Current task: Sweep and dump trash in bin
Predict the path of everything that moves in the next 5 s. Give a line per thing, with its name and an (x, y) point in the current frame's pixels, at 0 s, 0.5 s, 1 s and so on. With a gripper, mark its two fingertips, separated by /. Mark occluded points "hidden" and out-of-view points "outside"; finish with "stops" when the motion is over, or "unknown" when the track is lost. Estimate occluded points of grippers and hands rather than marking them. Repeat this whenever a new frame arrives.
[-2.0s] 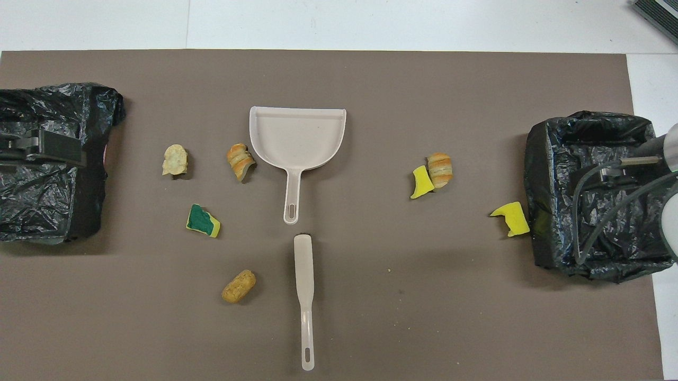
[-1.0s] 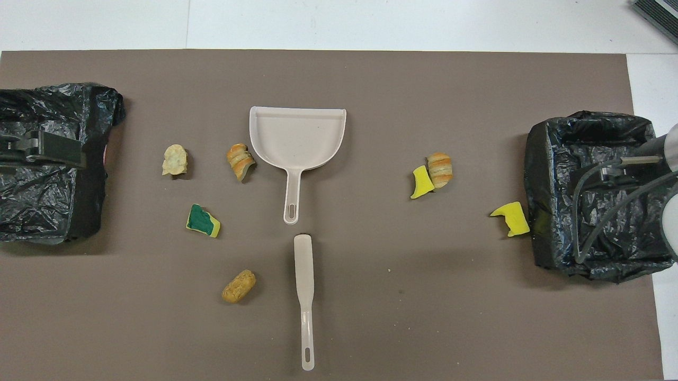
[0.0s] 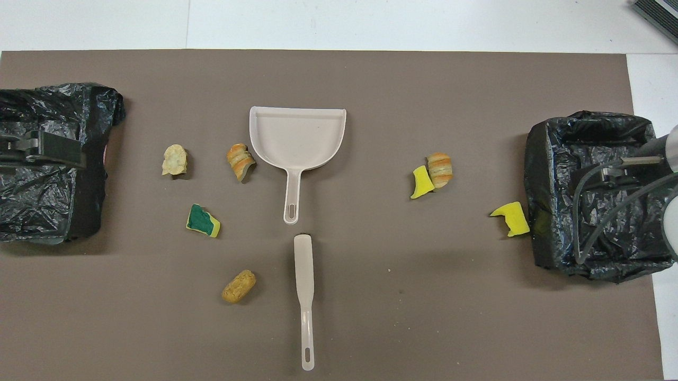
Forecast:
beige hand brush: (305, 298) (305, 298) (305, 298) (305, 298) (305, 298) (305, 298) (305, 298) (305, 298) (305, 298) (297, 300) (268, 295)
robot's left gripper: (77, 160)/(11, 166) (77, 160)/(11, 166) (77, 160)/(11, 166) (81, 161)/(15, 166) (129, 184)/(65, 183) (223, 248)/(166, 246) (300, 293)/(250, 292) (330, 319)/(289, 317) (318, 324)/(288, 323) (304, 325)/(293, 324) (276, 328)/(264, 328)
robot's right gripper: (626, 188)/(572, 188) (626, 188)/(572, 188) (626, 188)/(572, 188) (626, 188)/(572, 188) (626, 188)/(572, 188) (626, 188)/(571, 188) (615, 187)/(561, 188) (524, 172)/(475, 168) (459, 163)/(414, 154) (417, 161)/(375, 149) (403, 158)/(362, 147)

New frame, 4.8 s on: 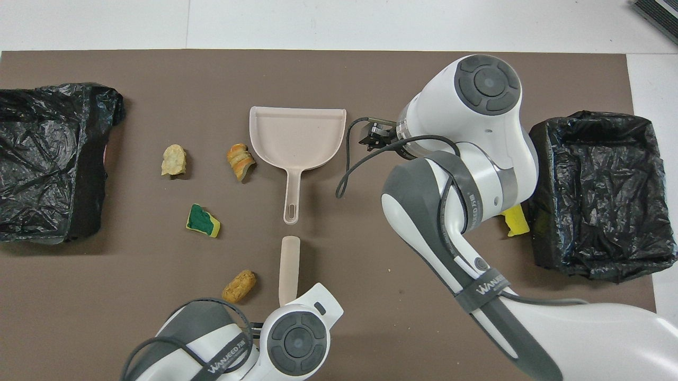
beige dustpan: (297, 144) (297, 144) (297, 144) (297, 144) (298, 144) (299, 144) (300, 143) (307, 136) (320, 147) (342, 177) (355, 190)
beige hand brush: (287, 302) (227, 282) (175, 243) (143, 183) (133, 145) (130, 140) (145, 158) (161, 180) (169, 194) (173, 160) (183, 157)
pale food chunk: (175, 160) (175, 160) (175, 160) (175, 160) (175, 160) (175, 160) (180, 164) (202, 182) (213, 194) stops
robot's left gripper: (291, 329)/(279, 329) (235, 321)/(222, 323) (179, 272)/(166, 274) (147, 212)/(134, 212) (126, 173)/(114, 170) (123, 166)/(112, 162) (128, 184)/(119, 178) (142, 202)/(134, 195) (148, 218)/(141, 210) (152, 181)/(144, 172) (162, 170)/(156, 161)
robot's right gripper: (413, 157)/(371, 146) (368, 168)/(328, 157) (328, 184)/(288, 182) (318, 194)/(282, 195) (317, 191)/(287, 192) (316, 189)/(291, 190) (313, 188)/(293, 189) (320, 181)/(307, 183) (349, 186)/(337, 192) (396, 194)/(388, 205) (406, 187)/(404, 200)

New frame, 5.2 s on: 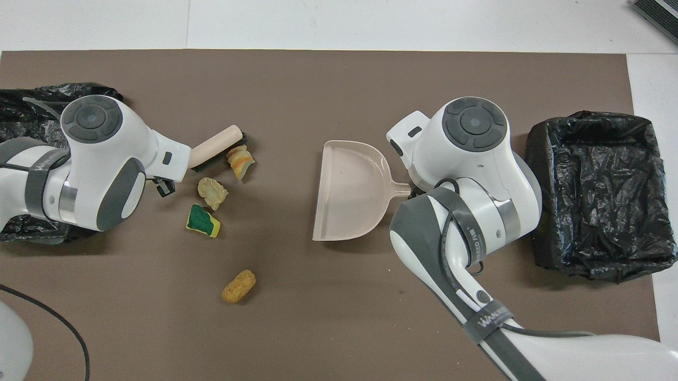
beige dustpan: (357, 190) (358, 200) (354, 201) (351, 200) (345, 203) (340, 203) stops
beige hand brush: (189, 164) (185, 184) (182, 194) (160, 232) (170, 243) (201, 229) (275, 239) (308, 228) (263, 191) (219, 169) (226, 184)
pale food chunk: (213, 193) (215, 199) (220, 205) (221, 206) (221, 205) (232, 197) (302, 184) (337, 181) (330, 187) stops
striped croissant piece: (240, 161) (244, 174) (250, 182) (251, 183) (251, 183) (253, 181) (275, 169) (281, 166) hidden (281, 166) (281, 166)
green and yellow sponge piece: (202, 220) (202, 220) (202, 220) (202, 220) (203, 222) (223, 215) (301, 219) (346, 218) stops
robot's left gripper: (165, 178)/(159, 169) (162, 200)/(157, 191) (166, 219)/(158, 212) (151, 259)/(138, 257) (178, 269)/(165, 272) (209, 247)/(198, 250) (281, 261)/(270, 262) (328, 256)/(317, 255) (266, 215)/(255, 214) (194, 189)/(184, 186) (205, 203)/(195, 198)
robot's right gripper: (414, 183)/(413, 196) (415, 188)/(416, 202) (409, 188)/(410, 202) (406, 188)/(406, 201) (398, 189)/(398, 203) (394, 190)/(395, 203) stops

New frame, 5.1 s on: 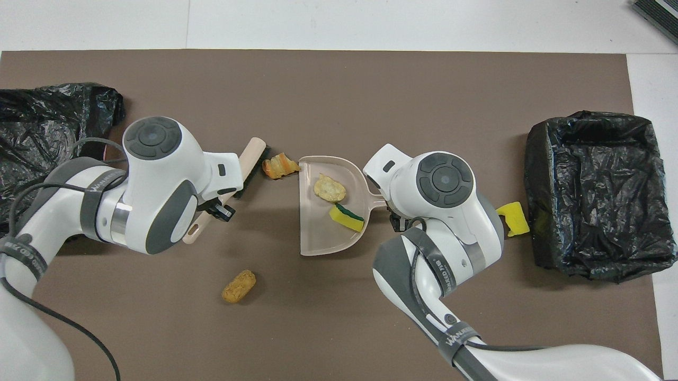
beige hand brush: (228, 187) (262, 226) (254, 254) (226, 284) (228, 309) (233, 322) (243, 299) (262, 257) (293, 232) (306, 226) (289, 248)
striped croissant piece: (281, 166) (310, 184) (311, 185) (311, 185) (311, 185) (311, 185) (311, 185) (311, 185) (311, 181) (311, 178) (307, 170)
golden brown nugget: (238, 286) (238, 286) hidden hidden hidden hidden hidden (273, 237) hidden hidden (302, 199)
robot's left gripper: (216, 212)/(207, 206) (247, 248)/(239, 242) (250, 264)/(239, 260) (233, 306)/(221, 308) (231, 335)/(220, 341) (258, 342)/(248, 351) (271, 307)/(263, 316) (289, 266)/(282, 275) (317, 244)/(308, 251) (322, 251)/(311, 254) (295, 271)/(282, 273)

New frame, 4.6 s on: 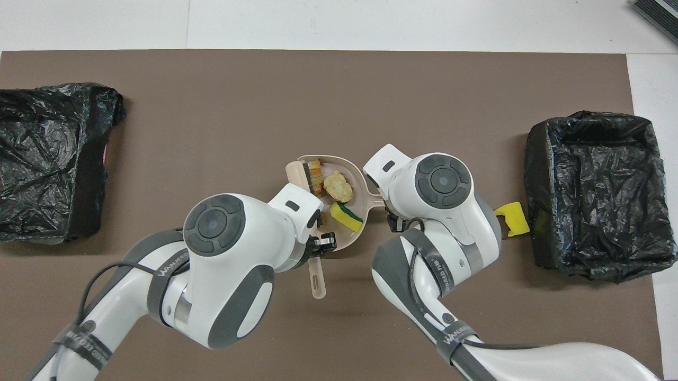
beige dustpan: (335, 203) (327, 193) (341, 179) (391, 168) (451, 165) (534, 179) (621, 195) (664, 196) (675, 192) (674, 186) (668, 190)
beige hand brush: (307, 225) (283, 256) (279, 286) (300, 318) (304, 329) (304, 331) (305, 333) (304, 333) (302, 328) stops
pale food chunk: (338, 187) (331, 179) (345, 164) (392, 152) (451, 148) (534, 159) (623, 173) (649, 176) (631, 168) (626, 170) hidden
striped croissant piece: (311, 178) (305, 168) (319, 151) (364, 142) (421, 141) (501, 153) (586, 169) (596, 177) stops
green and yellow sponge piece: (345, 216) (335, 209) (351, 194) (402, 185) (463, 181) (548, 192) (639, 207) (668, 208) (664, 211) hidden hidden
golden brown nugget: hidden (302, 199) (317, 187) (365, 178) (427, 178) (510, 191) (599, 208) (604, 210) (594, 235) (592, 242) (592, 242)
robot's left gripper: (320, 250)/(309, 253) (292, 281)/(279, 283) (284, 311)/(272, 312) (309, 349)/(296, 350) (312, 359)/(301, 359) (313, 363)/(301, 364) (312, 363)/(301, 363) (312, 361)/(300, 362) (309, 357)/(298, 357) (310, 349)/(295, 350) (313, 349)/(293, 349)
robot's right gripper: (389, 193)/(389, 205) (379, 190)/(378, 203) (397, 176)/(395, 189) (453, 159)/(453, 173) (517, 152)/(518, 165) (599, 165)/(602, 179) outside outside outside outside outside

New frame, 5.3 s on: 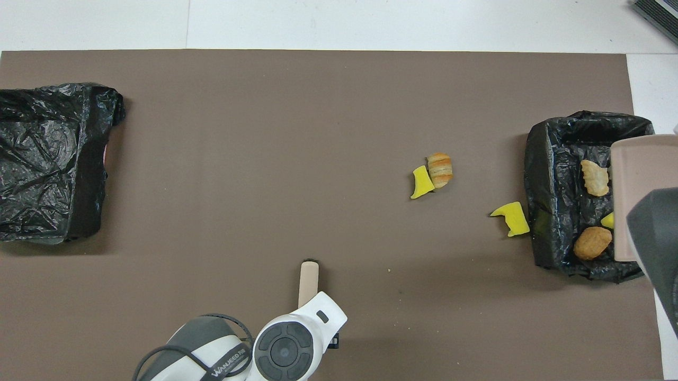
beige dustpan: (663, 195) (587, 180) (536, 156) (448, 146) (367, 142) (327, 139) (318, 135) stops
robot's left gripper: (319, 336)/(290, 336) (298, 286)/(252, 284) (217, 246)/(161, 238) (153, 218)/(90, 209) (139, 210)/(75, 201) (103, 198)/(37, 192) (87, 173)/(22, 167) (85, 177)/(18, 168) (84, 189)/(17, 181) (59, 196)/outside (58, 196)/outside
robot's right gripper: outside (670, 189)/(662, 205) (599, 196)/(584, 205) (481, 187)/(466, 189) (376, 188)/(362, 188) (326, 180)/(313, 180) (326, 177)/(295, 178) (339, 188)/(297, 189) (354, 241)/(309, 241) (330, 298)/(287, 294) (327, 339)/(287, 335)

